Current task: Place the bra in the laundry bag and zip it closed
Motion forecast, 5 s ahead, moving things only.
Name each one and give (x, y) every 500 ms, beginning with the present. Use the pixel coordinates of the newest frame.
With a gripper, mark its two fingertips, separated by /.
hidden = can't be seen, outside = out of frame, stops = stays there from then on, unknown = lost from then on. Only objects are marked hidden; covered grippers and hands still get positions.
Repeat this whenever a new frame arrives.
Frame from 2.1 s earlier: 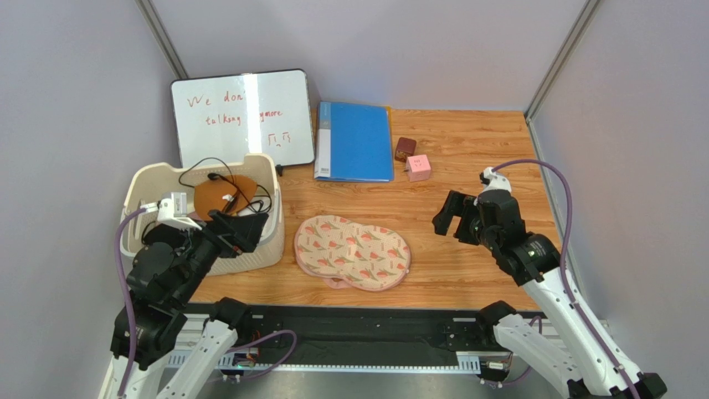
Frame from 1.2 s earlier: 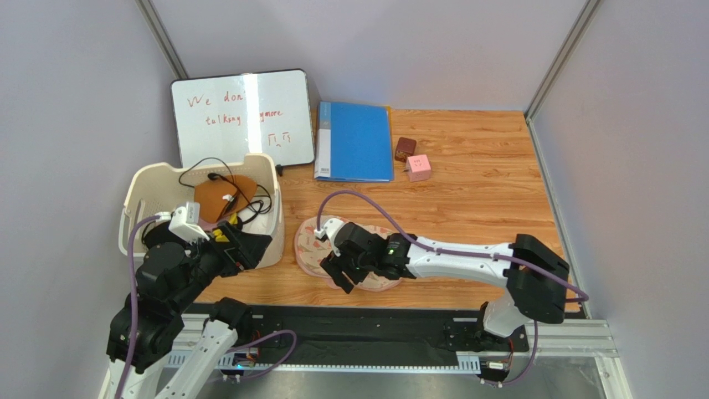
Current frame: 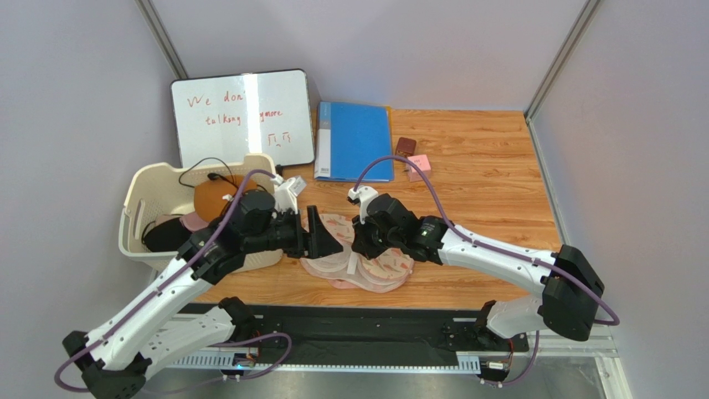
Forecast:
pink patterned mesh laundry bag: (354, 254) (357, 272) (357, 274) (342, 256) (343, 245) (343, 243) (343, 243) (341, 242) (340, 244) (340, 245) (335, 247)
robot's left gripper: (323, 246)/(341, 246) (326, 247)/(350, 238) (335, 242)/(342, 237) (330, 202)/(339, 199) (345, 255)/(364, 257) (360, 265)/(377, 276) (366, 268)/(379, 281) (371, 274)/(371, 274) (368, 272)/(368, 272) (367, 273)/(367, 273) (356, 283)/(356, 283)
robot's right gripper: (355, 247)/(355, 247) (357, 256)/(357, 256) (357, 262)/(357, 261) (375, 277)/(394, 269) (393, 270)/(410, 269) (390, 276)/(402, 275) (391, 279)/(401, 278) (387, 280)/(396, 278) (378, 276)/(385, 271) (376, 277)/(377, 276) (387, 262)/(387, 262)

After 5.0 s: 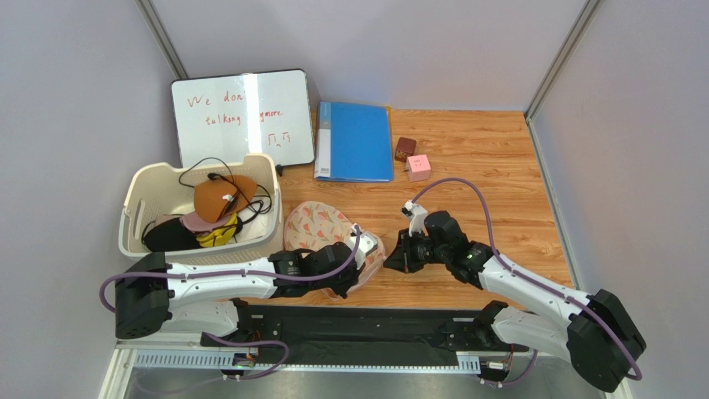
pink patterned mesh laundry bag: (335, 246) (339, 261) (350, 274) (350, 275) (355, 273) (364, 272) (369, 272) (358, 269) (371, 263) (377, 255) (379, 254)
robot's left gripper: (357, 282)/(357, 282) (358, 291)/(358, 291) (374, 284)/(374, 284) (368, 289)/(368, 289) (340, 254)/(360, 267) (328, 284)/(353, 266) (334, 266)/(347, 244) (359, 216)/(359, 216) (393, 209)/(404, 209) (325, 208)/(356, 208) (269, 207)/(294, 198)
robot's right gripper: (386, 264)/(386, 264) (386, 248)/(393, 246) (397, 265)/(414, 255) (373, 294)/(383, 273) (396, 257)/(396, 257) (406, 263)/(406, 263) (407, 265)/(407, 265) (402, 271)/(419, 273) (430, 257)/(454, 265) (399, 253)/(424, 252) (384, 226)/(393, 226)

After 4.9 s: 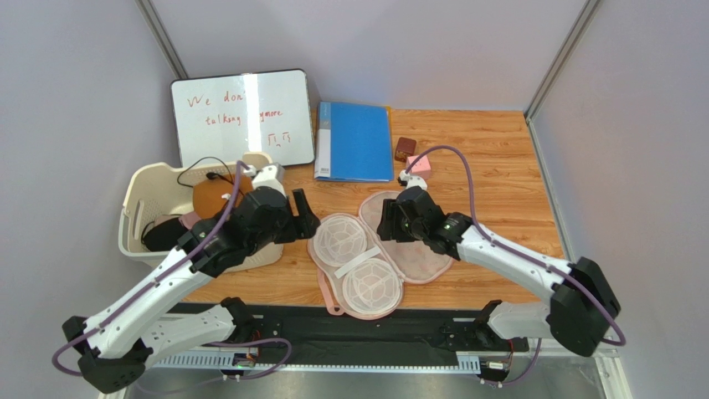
pink patterned mesh laundry bag: (379, 254) (379, 254) (412, 255) stops
orange bra with black straps: (224, 197) (224, 197) (224, 197) (224, 197) (224, 196) (203, 180) (247, 123) (350, 171) (401, 226) (391, 238) (392, 239)
robot's left gripper: (293, 225)/(319, 221) (223, 198)/(242, 181) (210, 214)/(224, 194) (209, 220)/(226, 195) (213, 206)/(213, 206) (190, 188)/(190, 188) (219, 112)/(219, 112) (345, 155)/(345, 155) (396, 217)/(396, 217) (387, 238)/(387, 238) (383, 240)/(386, 241)
robot's right gripper: (378, 231)/(396, 231) (410, 236)/(414, 237) (443, 242)/(448, 247) (416, 228)/(435, 234) (415, 234)/(434, 238) (415, 238)/(433, 242) (414, 237)/(432, 239) (412, 222)/(430, 218) (414, 231)/(431, 220) (406, 223)/(422, 217) (392, 211)/(397, 211)

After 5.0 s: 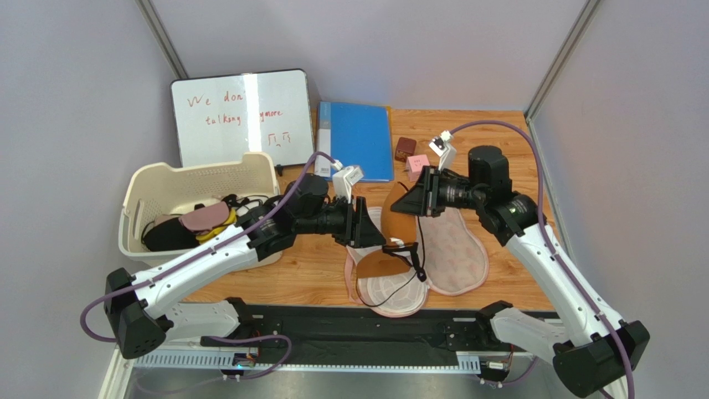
orange bra with black straps: (392, 239) (383, 177) (383, 262) (379, 289) (379, 292) (379, 292) (384, 289) (394, 278) (395, 268) (383, 256) (383, 248)
robot's left gripper: (376, 238)/(385, 241) (327, 226)/(339, 224) (321, 249)/(333, 246) (333, 255)/(348, 252) (356, 258)/(371, 260) (349, 254)/(365, 255) (342, 253)/(352, 252) (363, 234)/(370, 233) (349, 217)/(365, 219) (354, 248)/(371, 265) (373, 241)/(391, 258)
robot's right gripper: (392, 207)/(394, 206) (382, 156)/(382, 155) (386, 274)/(388, 270) (390, 271)/(410, 266) (403, 289)/(422, 291) (398, 307)/(411, 308) (401, 299)/(401, 299) (420, 282)/(420, 282) (404, 258)/(404, 258) (385, 235)/(385, 235) (381, 225)/(381, 225)

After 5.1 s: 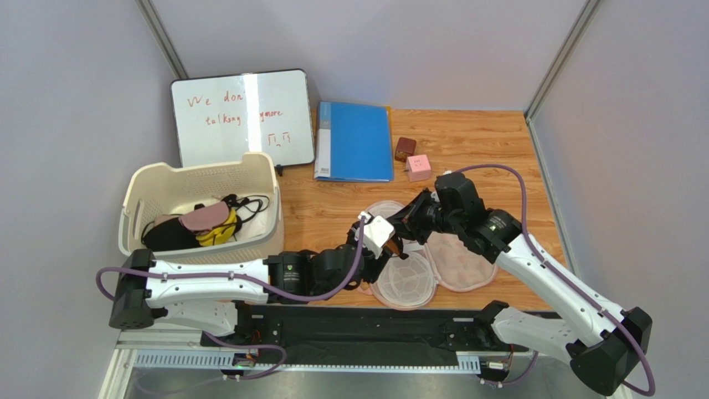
orange bra with black straps: (383, 247) (373, 244) (354, 279) (346, 308) (352, 328) (349, 331) (368, 300) (450, 258) (432, 251) (407, 248) (402, 247)
robot's left gripper: (376, 241)/(390, 254) (365, 234)/(365, 234) (357, 274)/(357, 274) (354, 301)/(354, 301) (355, 315)/(355, 315) (353, 315)/(353, 315) (329, 256)/(343, 274) (290, 220)/(311, 232) (309, 238)/(331, 248) (325, 229)/(347, 225) (373, 228)/(388, 225)
robot's right gripper: (382, 225)/(382, 225) (381, 235)/(390, 246) (398, 274)/(407, 258) (385, 313)/(382, 287) (370, 317)/(364, 291) (356, 313)/(356, 313) (369, 297)/(369, 297) (437, 238)/(437, 238) (405, 228)/(405, 228) (379, 239)/(403, 232) (414, 240)/(438, 247)

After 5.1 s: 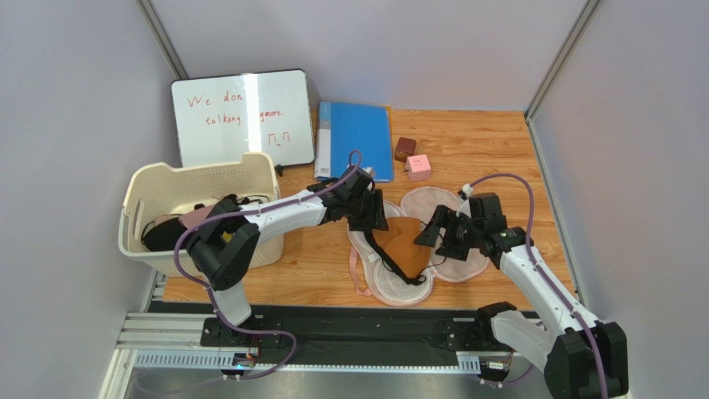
robot's left gripper: (372, 230)/(387, 228) (378, 213)/(392, 220) (383, 218)/(392, 227) (388, 225)/(388, 225) (387, 210)/(387, 210) (383, 207)/(383, 207) (377, 208)/(377, 208) (379, 209)/(379, 209) (378, 211)/(378, 211) stops
robot's right gripper: (415, 241)/(436, 251) (412, 237)/(428, 247) (417, 236)/(431, 248) (415, 240)/(429, 251) (414, 241)/(428, 250) (419, 246)/(419, 246) (424, 263)/(424, 263) (428, 274)/(428, 274) (431, 266)/(431, 266) (425, 263)/(425, 263) (414, 264)/(414, 264)

